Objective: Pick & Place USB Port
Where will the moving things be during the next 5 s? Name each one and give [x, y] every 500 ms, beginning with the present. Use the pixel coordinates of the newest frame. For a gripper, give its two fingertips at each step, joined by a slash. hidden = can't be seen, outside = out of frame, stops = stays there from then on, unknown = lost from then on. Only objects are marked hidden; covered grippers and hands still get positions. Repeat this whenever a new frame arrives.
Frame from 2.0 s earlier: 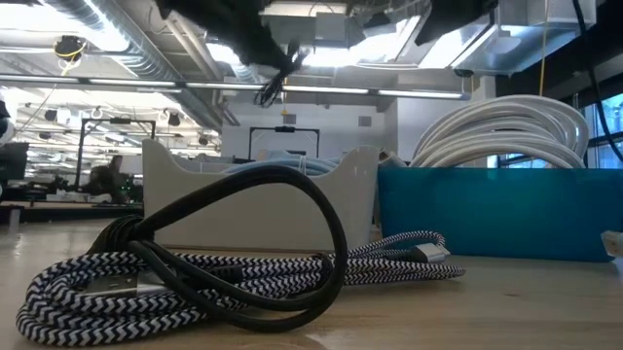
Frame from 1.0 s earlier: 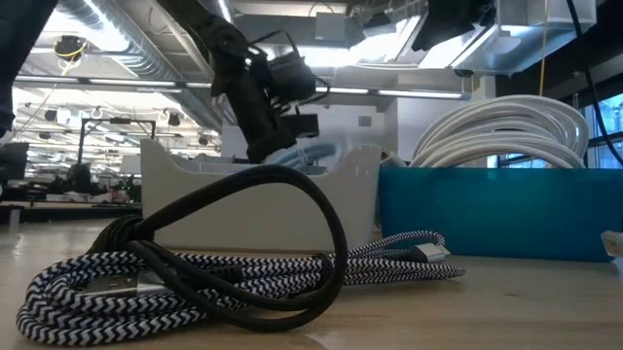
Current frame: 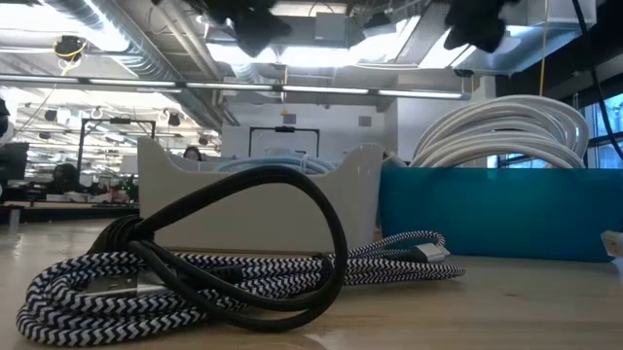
light blue coiled cable: [615, 244] [615, 244] [615, 244] [615, 244] hidden [535, 24] [384, 16] [352, 5] [349, 5] [333, 2] [336, 2]
robot's left gripper: [291, 32]/[279, 8] [262, 4]/outside outside outside outside outside outside outside outside outside outside
robot's right gripper: [447, 30]/[444, 50] outside outside outside outside outside outside outside outside outside outside

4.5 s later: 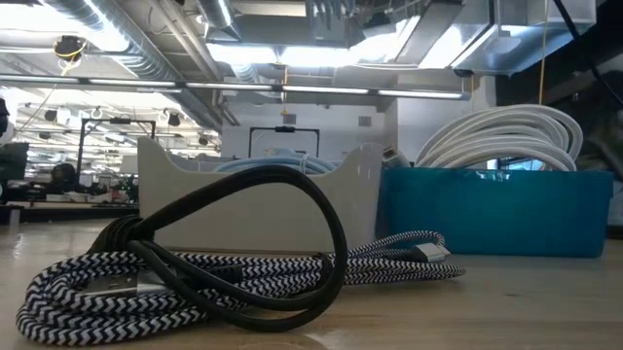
light blue coiled cable: [333, 2] [336, 2] [322, 4] [294, 17] [277, 41] [271, 83] [277, 117] [273, 157] stops
white plastic bin: [260, 198] [260, 198] [260, 198] [260, 198] [260, 198] [260, 198] [260, 198] [247, 199] stops
robot's left gripper: outside outside outside outside [276, 16]/[273, 14] [248, 91]/[245, 92] [241, 139]/[237, 141] [257, 156]/[235, 167] [272, 11]/[258, 1] outside outside
robot's right gripper: outside outside outside outside outside outside outside outside outside outside [409, 70]/[384, 91]

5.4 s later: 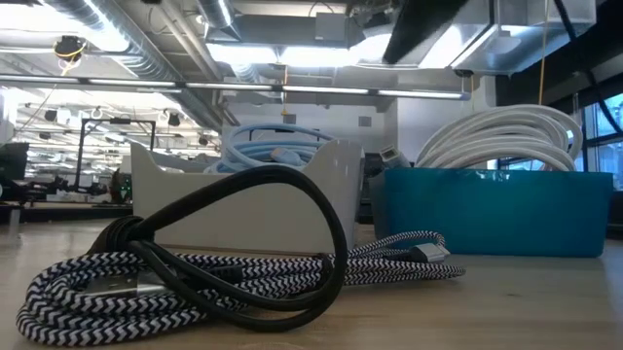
black looped cable: [218, 248] [218, 248] [218, 248] [218, 248] [166, 111] hidden [265, 84] [292, 138] hidden hidden hidden
black-and-white braided USB cable: [241, 286] [241, 286] [241, 286] [241, 286] [225, 287] [214, 288] stops
robot's left gripper: outside [182, 13]/outside [160, 183]/[62, 192] [145, 249]/[39, 276] [79, 247]/[71, 248] outside [258, 53]/[258, 52] [276, 145]/[275, 145] [271, 201]/[271, 201] [260, 192]/[255, 188] [268, 95]/[260, 75]
robot's right gripper: [403, 56]/[394, 65] [436, 14]/[434, 17] [444, 6]/[442, 11] outside/[442, 5] outside/[437, 2] outside [421, 37]/[426, 32] [431, 29]/[438, 25] [434, 26]/[442, 23] stops

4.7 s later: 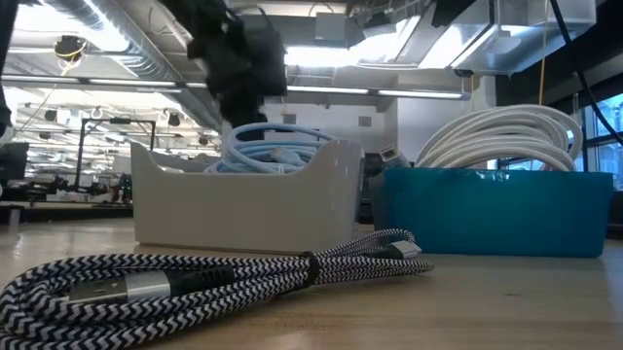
light blue coiled cable: [273, 160] [273, 160] [273, 160] [260, 159] [248, 157] [252, 160] [246, 161] [234, 163] stops
white plastic bin: [247, 199] [247, 199] [247, 199] [234, 199] [221, 198] [226, 198] [222, 198] [209, 198] stops
robot's left gripper: [265, 160]/[261, 153] [274, 77]/[261, 52] [301, 126]/[293, 97] [310, 224]/[312, 200] [279, 227]/[262, 204] [287, 198]/[268, 177] [291, 270]/[277, 269] [289, 175]/[273, 176] [295, 161]/[278, 141] [339, 273]/[337, 275] [360, 272]/[362, 283]
robot's right gripper: [436, 27]/[443, 25] [437, 28]/[444, 25] [437, 27]/[442, 24] [436, 27]/[442, 24] [436, 27]/[442, 24] [436, 28]/[442, 26] [435, 28]/[441, 26] [436, 28]/[442, 27] [436, 28]/[442, 27] [440, 27]/[445, 26] [447, 13]/[451, 15]

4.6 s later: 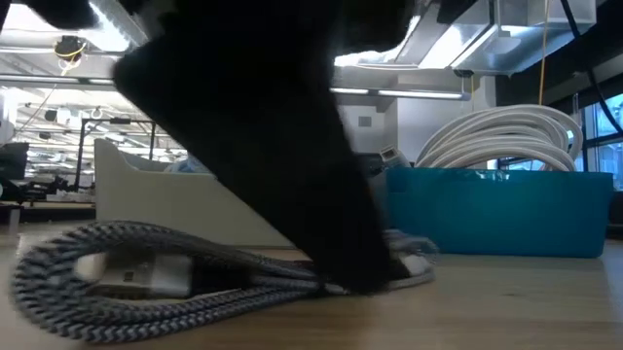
black-and-white braided USB cable: [224, 279] [216, 279] [207, 279] [232, 276] [307, 268] [202, 8] [222, 12] [214, 11] [207, 10] [240, 32] [335, 88]
robot's left gripper: [343, 304]/[345, 321] [361, 226]/[362, 218] [279, 209]/[270, 221] [259, 286]/[251, 309] [269, 284]/[268, 285] outside outside outside outside outside [284, 17]/outside
robot's right gripper: [442, 24]/[447, 24] [447, 12]/[452, 14] [447, 10]/[452, 13] [447, 10]/[452, 13] [447, 10]/[452, 13] outside/[445, 0] outside outside outside outside [414, 76]/[414, 76]

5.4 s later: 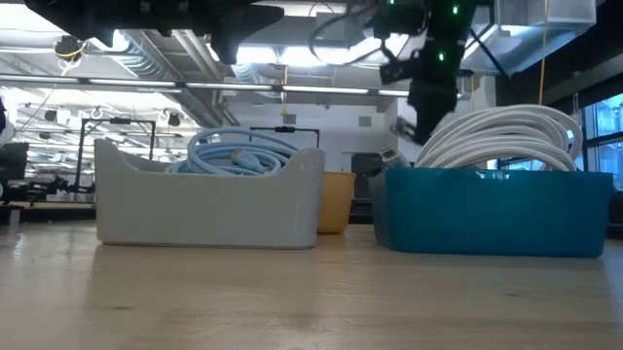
black-and-white braided USB cable: [411, 132] [428, 170] hidden hidden hidden hidden hidden hidden hidden hidden hidden
robot's left gripper: [283, 12]/outside [283, 9]/outside outside outside outside outside outside outside outside stops
robot's right gripper: [418, 140]/[418, 139] [434, 199]/[434, 198] [424, 197]/[425, 194] [432, 180]/[433, 178] [435, 184]/[436, 182] [443, 188]/[442, 182] [590, 140]/[584, 142] outside outside outside outside

